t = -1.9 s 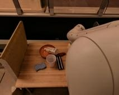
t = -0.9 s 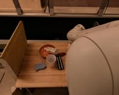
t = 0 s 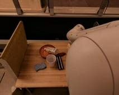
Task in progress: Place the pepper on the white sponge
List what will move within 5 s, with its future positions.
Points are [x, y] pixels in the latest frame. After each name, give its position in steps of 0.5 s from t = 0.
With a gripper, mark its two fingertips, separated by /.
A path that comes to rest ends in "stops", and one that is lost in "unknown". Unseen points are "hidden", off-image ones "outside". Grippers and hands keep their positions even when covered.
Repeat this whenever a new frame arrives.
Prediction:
robot's right gripper: [68, 49]/[78, 42] [65, 51]/[72, 42] [61, 55]/[64, 44] [62, 53]/[63, 43] [62, 53]/[62, 44] [62, 54]/[61, 45] [63, 55]/[60, 47] [63, 56]/[60, 48] [62, 58]/[59, 51] [61, 59]/[58, 52] [62, 59]/[58, 53]

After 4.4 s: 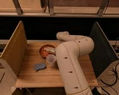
dark red pepper: hidden hidden hidden hidden hidden hidden hidden [41, 43] [39, 44] [36, 47] [34, 53]
robot's right gripper: [61, 59]/[58, 52] [62, 59]/[58, 52] [61, 58]/[59, 54] [60, 55]/[60, 55] [65, 53]/[65, 52] [63, 45]/[63, 45] [50, 42]/[50, 42] [42, 44]/[42, 43] [41, 44]/[41, 44] [36, 47]/[36, 46] [35, 54]/[34, 54]

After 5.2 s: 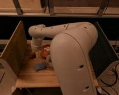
dark red pepper: [34, 56] [34, 56] [35, 58] [35, 59] [36, 60] [36, 61] [37, 63] [38, 64] [39, 67] hidden hidden
robot's right gripper: [35, 56]/[34, 56] [35, 57]/[34, 56] [35, 58]/[34, 57] [35, 61]/[34, 61] [37, 60]/[36, 60] [36, 61]/[35, 61] [38, 64]/[37, 63] [39, 64]/[38, 64] [42, 68]/[41, 67] [41, 67]/[40, 67] [41, 66]/[40, 65]

